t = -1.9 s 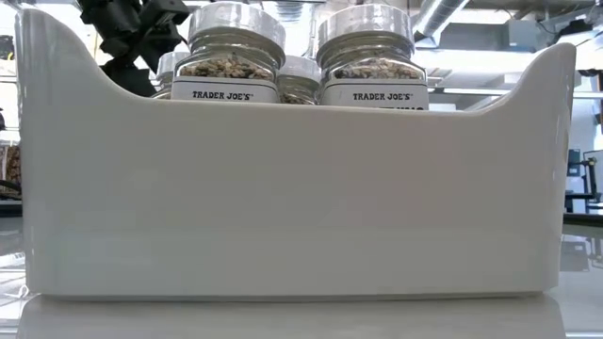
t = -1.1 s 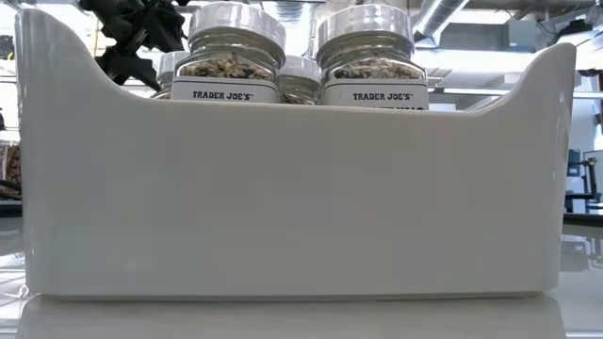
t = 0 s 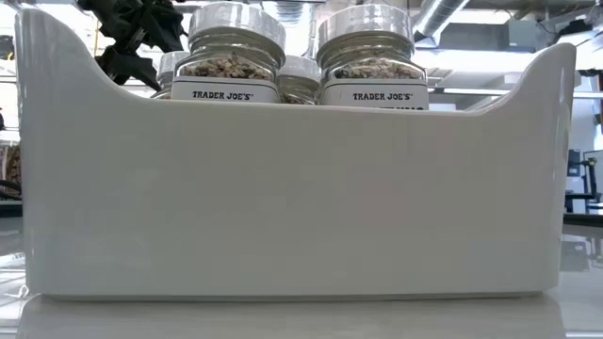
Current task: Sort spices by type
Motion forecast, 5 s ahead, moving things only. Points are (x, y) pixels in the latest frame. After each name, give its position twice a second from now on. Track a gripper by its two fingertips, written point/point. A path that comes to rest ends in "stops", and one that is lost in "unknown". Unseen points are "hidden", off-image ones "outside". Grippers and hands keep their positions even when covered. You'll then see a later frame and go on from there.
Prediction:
left gripper: (166, 93)/(191, 67) (166, 91)/(192, 66) (167, 90)/(192, 65) (169, 89)/(192, 64) (167, 87)/(181, 69) (168, 72)/(175, 51) (165, 69)/(165, 50) (163, 67)/(155, 50) (161, 70)/(150, 53) (158, 88)/(152, 69) (151, 102)/(152, 87)
right gripper: outside outside outside outside outside (420, 34)/(430, 30) (419, 44)/(432, 42) (419, 54)/(434, 55) (430, 66)/(446, 70) (458, 78)/(471, 83) (473, 84)/(487, 93)

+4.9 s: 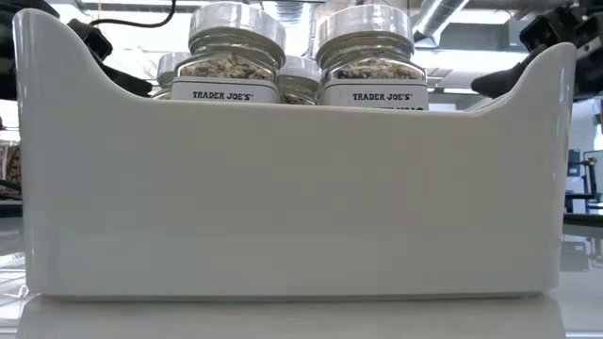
right gripper: (471, 85)/(485, 93) (480, 82)/(494, 93) (496, 112)/(508, 122) (502, 135)/(514, 143) stops

